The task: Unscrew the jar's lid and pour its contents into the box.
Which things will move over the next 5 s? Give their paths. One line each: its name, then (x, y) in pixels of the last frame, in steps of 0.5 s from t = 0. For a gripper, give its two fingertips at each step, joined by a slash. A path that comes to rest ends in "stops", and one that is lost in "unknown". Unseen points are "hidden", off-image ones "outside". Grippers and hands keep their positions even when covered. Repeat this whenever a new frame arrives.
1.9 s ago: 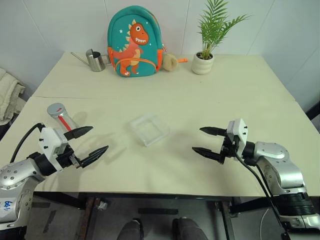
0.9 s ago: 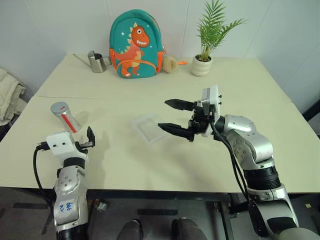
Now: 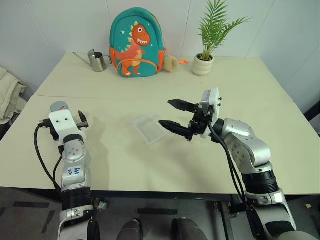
silver jar with red stripe: (65, 119) (65, 119) (66, 117) (80, 113) (110, 122) (130, 128) (134, 131) (137, 134) (134, 139) (131, 137) (131, 135)
grey lid with red arrow: (58, 109) (59, 108) (61, 107) (74, 101) (106, 108) (127, 113) (131, 116) (135, 119) (133, 125) (129, 122) (129, 120)
left gripper: (52, 116)/(79, 110) (52, 112)/(73, 107) (57, 109)/(70, 105) (70, 102)/(88, 103) (112, 107)/(121, 118) (140, 110)/(144, 128) (146, 114)/(149, 132) (152, 117)/(154, 136) (150, 123)/(152, 141) (145, 119)/(148, 136) (144, 117)/(149, 134)
right gripper: (167, 101)/(158, 121) (170, 101)/(160, 121) (173, 101)/(162, 121) (162, 93)/(150, 112) (136, 96)/(128, 118) (122, 100)/(117, 122) (124, 105)/(122, 126) (125, 110)/(128, 130) (126, 108)/(133, 135) (124, 101)/(127, 131) (124, 99)/(125, 129)

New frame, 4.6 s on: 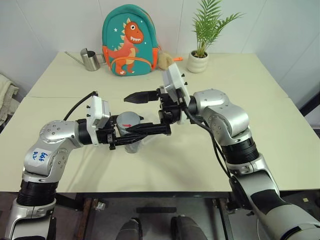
right gripper: (123, 100)/(126, 130) (124, 99)/(125, 128) (125, 99)/(125, 127) (157, 92)/(155, 115) (129, 102)/(129, 129) (118, 104)/(118, 131) (148, 94)/(145, 116) (151, 92)/(150, 116) (129, 104)/(127, 130) (121, 103)/(119, 130) (133, 100)/(133, 125)

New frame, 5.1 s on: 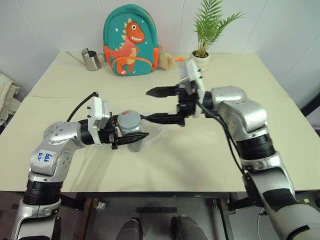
right gripper: (146, 93)/(143, 118) (132, 99)/(130, 124) (122, 103)/(120, 129) (126, 102)/(126, 128) (130, 101)/(130, 127) (129, 99)/(129, 125) (124, 100)/(124, 127) (121, 106)/(120, 131) (128, 104)/(128, 130) (133, 107)/(133, 132) (138, 106)/(138, 130)

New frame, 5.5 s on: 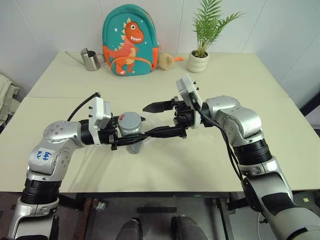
silver jar with red stripe: (131, 136) (131, 136) (131, 136) (131, 136) (131, 136) (132, 135) (132, 135) (131, 134) (128, 135) (117, 130) (115, 122)
grey lid with red arrow: (130, 121) (130, 121) (130, 121) (130, 120) (130, 120) (129, 119) (129, 112) (129, 101) (156, 95) (207, 124) (207, 126)
left gripper: (146, 119)/(149, 136) (146, 119)/(149, 136) (146, 119)/(150, 136) (146, 118)/(150, 134) (146, 118)/(150, 135) (145, 117)/(149, 134) (145, 117)/(149, 134) (144, 117)/(149, 134) (141, 119)/(145, 135) (127, 113)/(133, 128) (125, 106)/(131, 119)
right gripper: (142, 109)/(145, 133) (130, 103)/(130, 127) (120, 104)/(119, 129) (125, 104)/(125, 128) (120, 104)/(123, 131) (120, 106)/(121, 132) (120, 102)/(120, 124) (119, 94)/(119, 110) (149, 89)/(146, 100) (207, 118)/(198, 124) (214, 106)/(199, 116)

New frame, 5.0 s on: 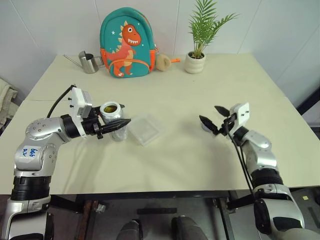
silver jar with red stripe: (115, 122) (115, 112) (127, 100) (138, 86) (129, 84) (115, 83) (62, 109) (62, 125) (57, 128) stops
small brown pellet: hidden hidden hidden (147, 106) (151, 116) (158, 134) stops
left gripper: (125, 106)/(131, 119) (125, 98)/(131, 112) (138, 94)/(144, 100) (149, 89)/(156, 85) (139, 87)/(145, 81) (122, 82)/(129, 71) (52, 100)/(70, 100) (51, 119)/(74, 118) (44, 133)/(66, 139) (71, 132)/(87, 150) (110, 116)/(119, 139)
right gripper: (214, 106)/(199, 116) (193, 112)/(185, 131) (187, 122)/(179, 141) (189, 119)/(179, 136) (188, 120)/(177, 136) (186, 121)/(176, 137) (190, 116)/(182, 134) (188, 115)/(180, 133) (187, 115)/(180, 134) (191, 115)/(185, 135) (195, 115)/(190, 136)

